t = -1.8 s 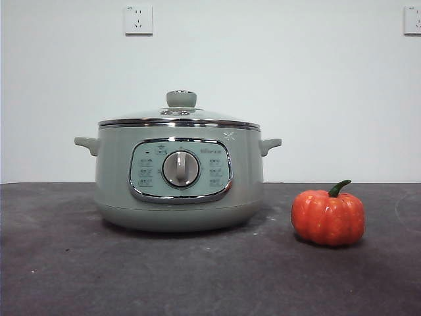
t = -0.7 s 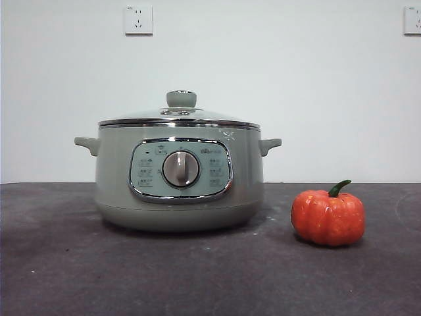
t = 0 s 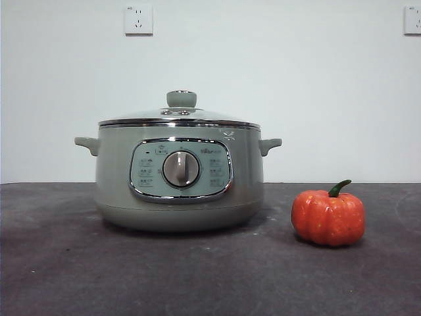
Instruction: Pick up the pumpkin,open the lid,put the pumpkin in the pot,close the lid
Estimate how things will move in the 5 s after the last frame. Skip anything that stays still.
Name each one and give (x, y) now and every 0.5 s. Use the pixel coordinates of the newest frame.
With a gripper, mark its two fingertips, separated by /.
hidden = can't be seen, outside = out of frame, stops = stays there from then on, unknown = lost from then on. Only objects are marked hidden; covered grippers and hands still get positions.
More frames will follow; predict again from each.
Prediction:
orange toy pumpkin: (328, 216) (328, 216) (328, 214) (331, 162) (344, 94) (383, 1) (387, 1) (387, 1) (387, 1) (375, 6) (261, 43)
glass pot lid with green knob: (180, 114) (180, 114) (180, 114) (180, 114) (180, 114) (180, 114) (180, 114) (180, 114) (179, 113) (175, 100) hidden
left gripper: outside outside outside outside outside (148, 75)/(186, 59) (166, 103)/(205, 96) (166, 104)/(203, 100) (171, 104)/(196, 103) (165, 86)/(192, 86) outside
right gripper: outside (321, 131)/(376, 148) (299, 200)/(356, 197) (302, 153)/(361, 151) (305, 118)/(365, 116) outside outside outside outside outside (207, 38)/(255, 59)

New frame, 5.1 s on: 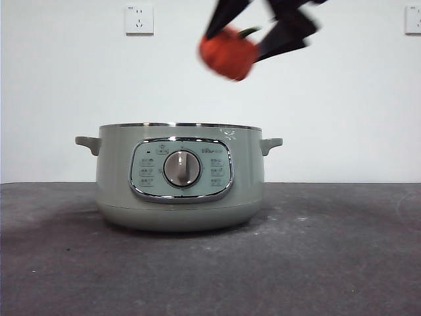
glass pot lid with green knob: hidden hidden hidden (103, 1) (136, 46) (168, 96) (180, 113) stops
left gripper: outside outside outside outside (145, 48)/(173, 48) (160, 82)/(188, 82) (171, 104)/(198, 104) (170, 105)/(200, 105) (145, 62)/(183, 47) outside outside
right gripper: (207, 38)/(255, 59) (172, 154)/(215, 161) (168, 159)/(218, 165) outside outside outside outside outside outside outside outside

